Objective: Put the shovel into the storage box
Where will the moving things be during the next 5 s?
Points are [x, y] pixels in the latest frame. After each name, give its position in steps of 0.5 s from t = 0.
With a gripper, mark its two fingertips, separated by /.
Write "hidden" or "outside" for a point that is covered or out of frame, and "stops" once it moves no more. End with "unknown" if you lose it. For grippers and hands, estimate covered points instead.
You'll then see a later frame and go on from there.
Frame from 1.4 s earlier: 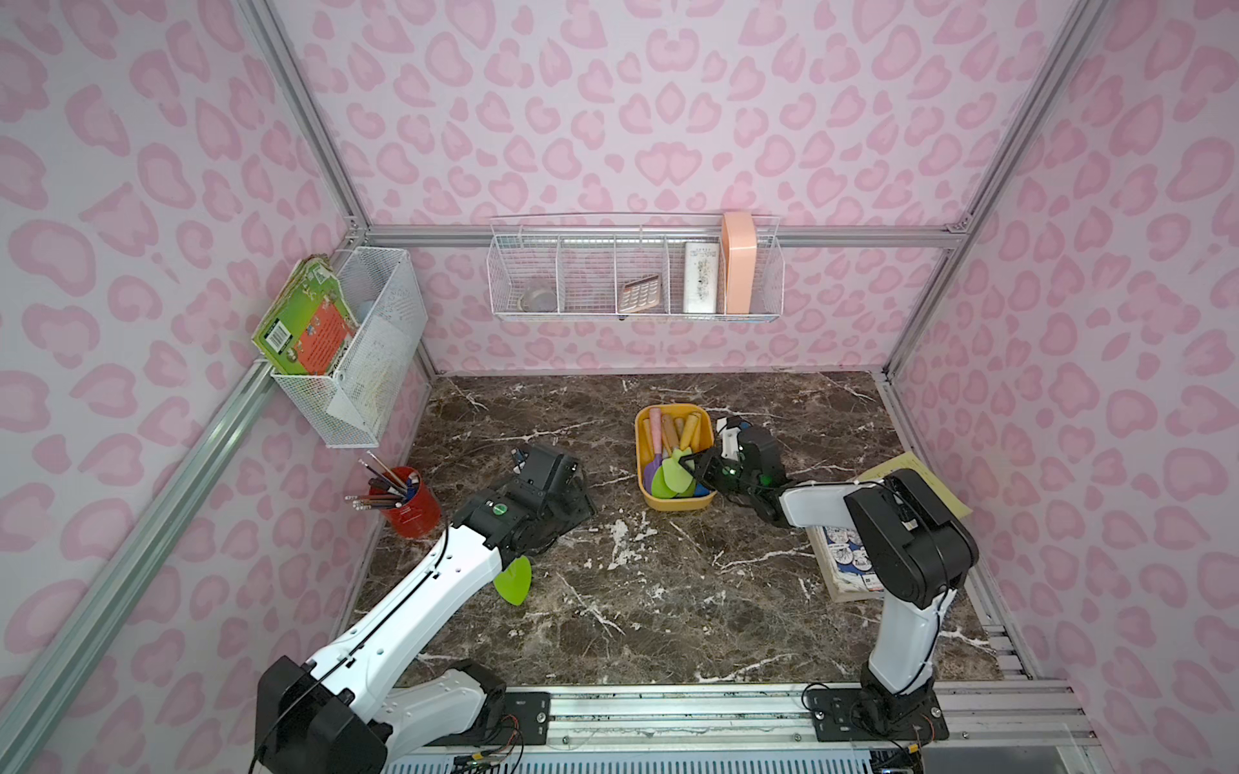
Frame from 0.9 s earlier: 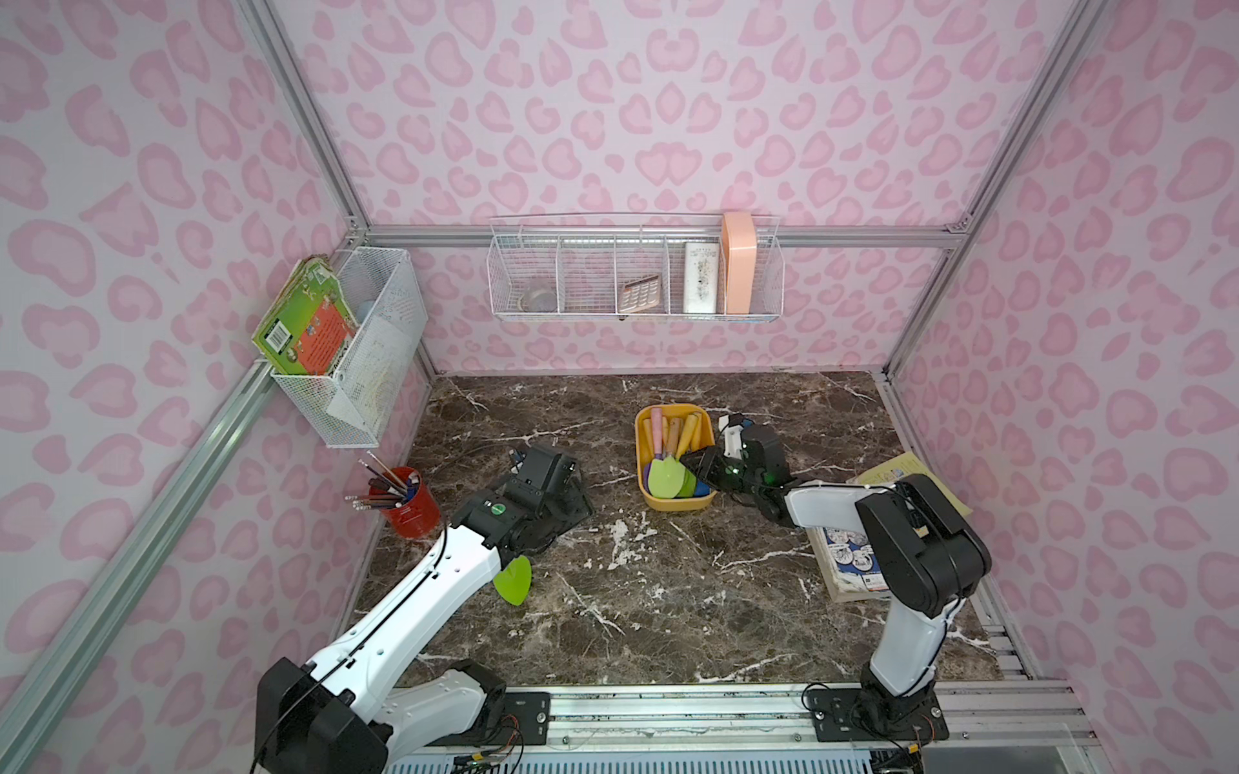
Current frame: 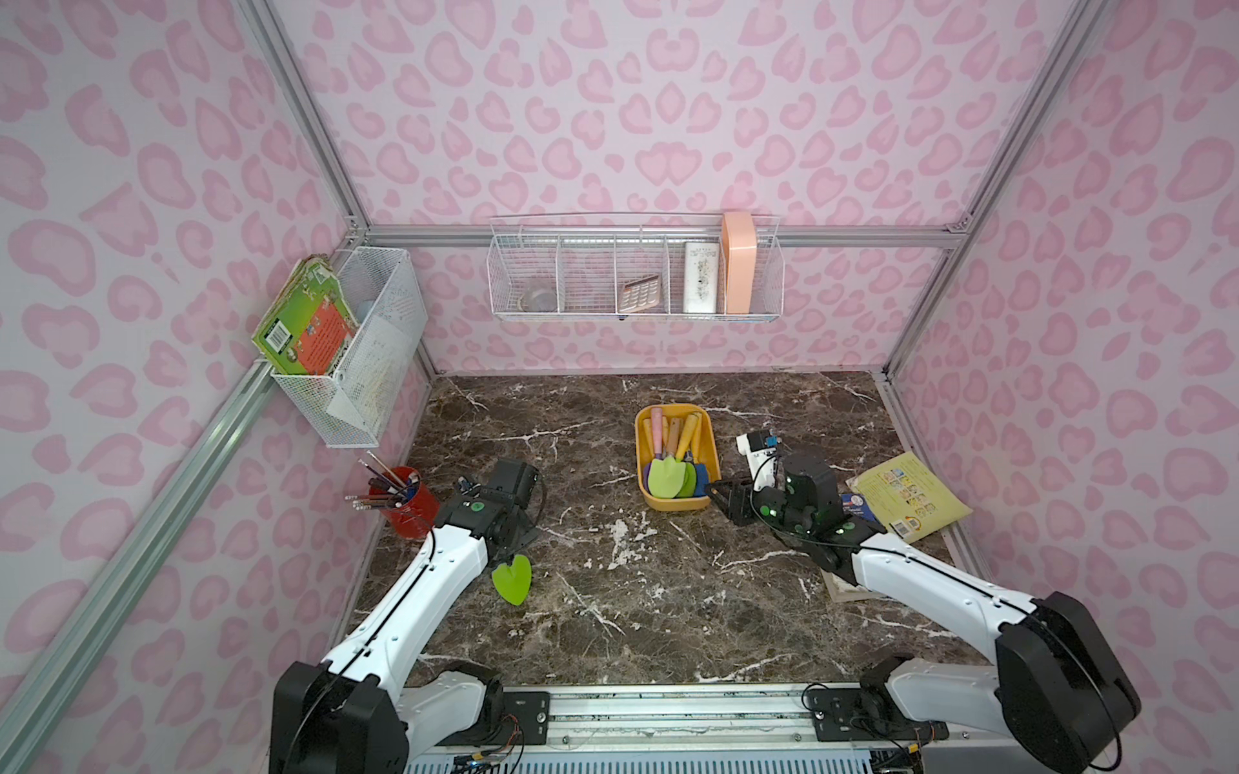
green shovel with yellow handle: [511, 561] [511, 561] [511, 561] [514, 557] [536, 538] [585, 502] [646, 468] [678, 456] [689, 455] stops
robot's left gripper: [493, 552]/[518, 534] [495, 559]/[515, 545] [498, 555]/[513, 545] [503, 553]/[508, 550] [516, 536]/[523, 532] [576, 488]/[584, 486] [651, 450]/[658, 450] [682, 441]/[688, 441] [691, 442]/[698, 444] [696, 441]/[703, 442] [693, 435]/[708, 436]
robot's right gripper: [704, 488]/[713, 486] [711, 506]/[720, 503] [712, 510]/[721, 507] [714, 509]/[723, 506] [719, 508]/[728, 505] [732, 499]/[742, 496] [751, 500]/[761, 498] [757, 501]/[768, 499] stops

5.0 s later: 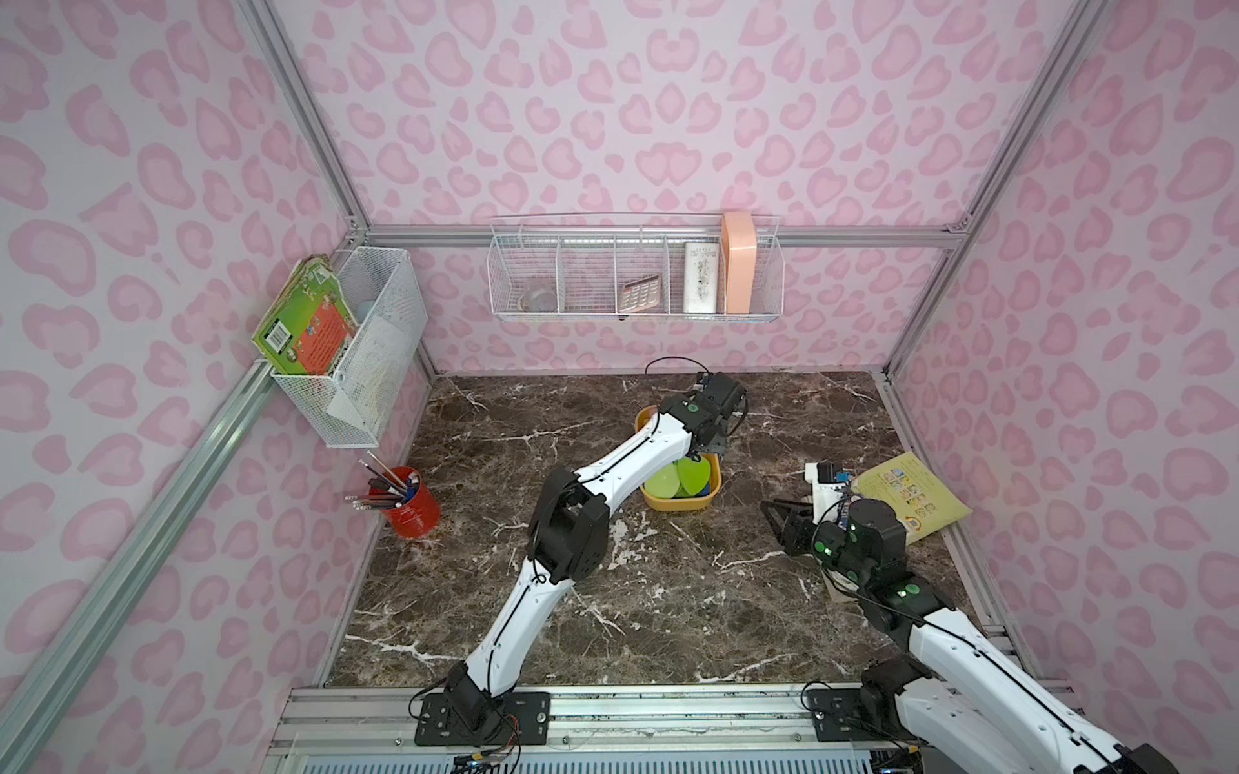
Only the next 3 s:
robot's left gripper: [693, 435]/[708, 436] [663, 451]/[683, 453] [590, 478]/[642, 482] [497, 485]/[549, 482] [463, 491]/[512, 483] [480, 491]/[524, 486] [486, 477]/[533, 474]
robot's right gripper: [762, 504]/[773, 503] [757, 492]/[769, 491] [741, 469]/[762, 466] [772, 432]/[817, 436] [847, 471]/[899, 485] [839, 489]/[891, 499] [833, 471]/[885, 479]

